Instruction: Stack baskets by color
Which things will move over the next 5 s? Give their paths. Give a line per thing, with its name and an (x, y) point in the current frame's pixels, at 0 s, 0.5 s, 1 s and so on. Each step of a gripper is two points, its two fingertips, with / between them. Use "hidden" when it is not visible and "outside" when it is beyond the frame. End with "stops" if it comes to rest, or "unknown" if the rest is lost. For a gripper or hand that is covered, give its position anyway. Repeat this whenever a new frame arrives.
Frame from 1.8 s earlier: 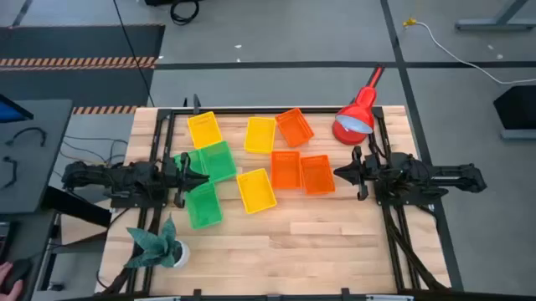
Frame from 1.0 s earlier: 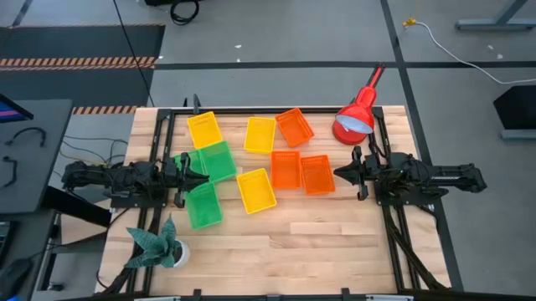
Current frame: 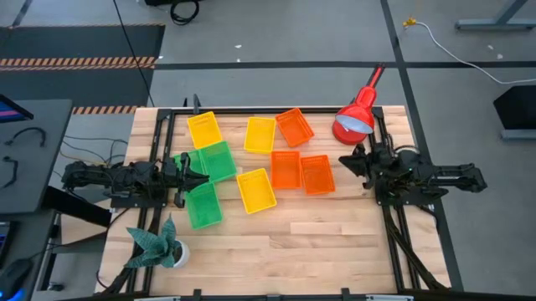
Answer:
orange plastic basket: (317, 175) (317, 175) (317, 175) (317, 175) (320, 174) (338, 192) (356, 238) (364, 254) (363, 245) (357, 242) (357, 243)
robot's right gripper: (338, 159)/(338, 158) (329, 174)/(328, 172) (324, 184)/(324, 178) (323, 196)/(322, 187) (317, 194)/(317, 193) (332, 207)/(332, 207) (357, 270)/(357, 270) (363, 284)/(363, 284) (361, 266)/(361, 264) (357, 268)/(357, 261) (321, 265)/(321, 253)

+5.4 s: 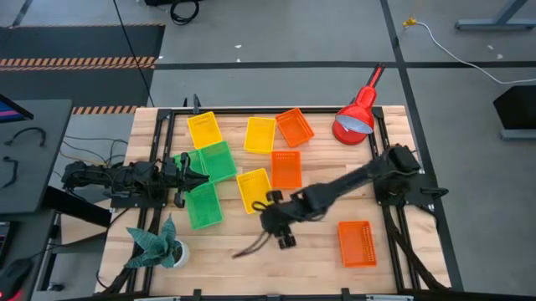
yellow plastic basket: (256, 191) (256, 191) (256, 193) (263, 208) (302, 237) (317, 245) (322, 246) (325, 247) stops
robot's right gripper: (268, 230)/(265, 219) (260, 216)/(258, 207) (259, 214)/(259, 213) (261, 224)/(261, 223) (302, 269)/(302, 268) (315, 265)/(315, 265) (321, 269)/(321, 268) (324, 274)/(324, 267) (259, 263)/(255, 249) (215, 247)/(209, 231) (212, 232)/(208, 219)

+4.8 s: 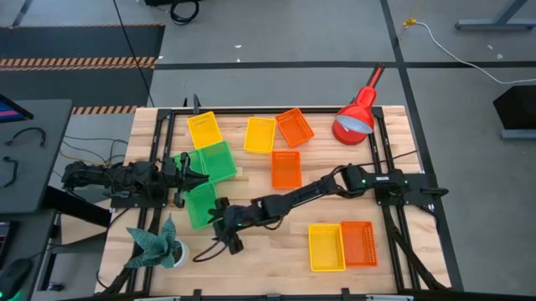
green plastic basket: (203, 206) (204, 205) (206, 210) (243, 226) (271, 245) (284, 251) stops
robot's right gripper: (212, 237)/(208, 222) (214, 226)/(213, 218) (217, 229)/(216, 229) (260, 246)/(260, 246) (290, 271)/(290, 271) (293, 274)/(293, 274) (295, 277)/(294, 270) (293, 266)/(292, 250) (293, 221)/(295, 210) (280, 190)/(281, 178) (284, 191)/(284, 185)

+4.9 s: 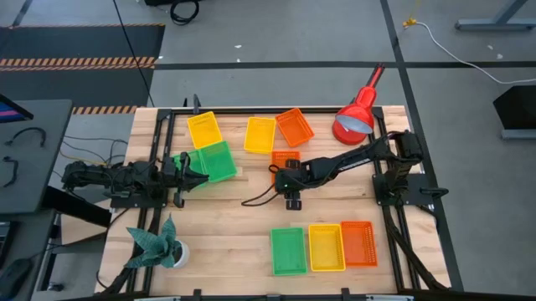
orange plastic basket: (286, 170) (312, 191) (339, 213) (366, 235) (363, 236) (360, 237) (359, 238) (359, 240) (360, 245) stops
robot's right gripper: (283, 192)/(283, 183) (289, 192)/(289, 191) (342, 248)/(342, 247) (363, 256)/(363, 255) (358, 257)/(358, 255) (364, 269)/(364, 257) (359, 259)/(359, 259) (350, 256)/(350, 256) (356, 266)/(356, 266) (348, 263)/(348, 263) (342, 247)/(342, 247)

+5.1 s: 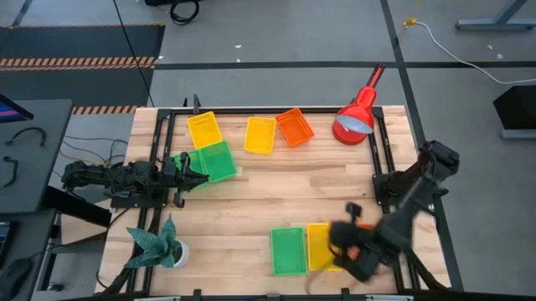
orange plastic basket: (294, 127) (294, 127) (294, 127) (298, 138) (303, 152) (312, 194) (316, 226) (321, 236) (354, 234) (361, 240) (362, 241)
robot's right gripper: (328, 230)/(328, 230) (296, 160)/(294, 153) (298, 146)/(295, 137) (299, 146)/(298, 143) (304, 159)/(303, 158) (310, 216)/(310, 215) (322, 257)/(322, 256) (316, 261)/(316, 260) (355, 257)/(356, 257) (359, 262)/(359, 262) (361, 265)/(362, 260)

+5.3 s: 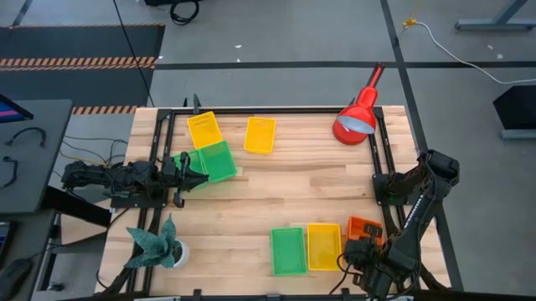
yellow plastic basket: (260, 135) (260, 135) (260, 135) (260, 135) (260, 135) (260, 135) (260, 135) (260, 135) (260, 135) (265, 150) (273, 173)
robot's right gripper: (355, 259)/(357, 249) (352, 257)/(352, 252) (356, 254)/(360, 244) (351, 265)/(351, 264) (356, 243)/(356, 243) (342, 233)/(342, 233) (342, 227)/(342, 227) (261, 173)/(261, 170) (261, 154)/(262, 144) (261, 157)/(261, 156) (301, 228)/(301, 227)

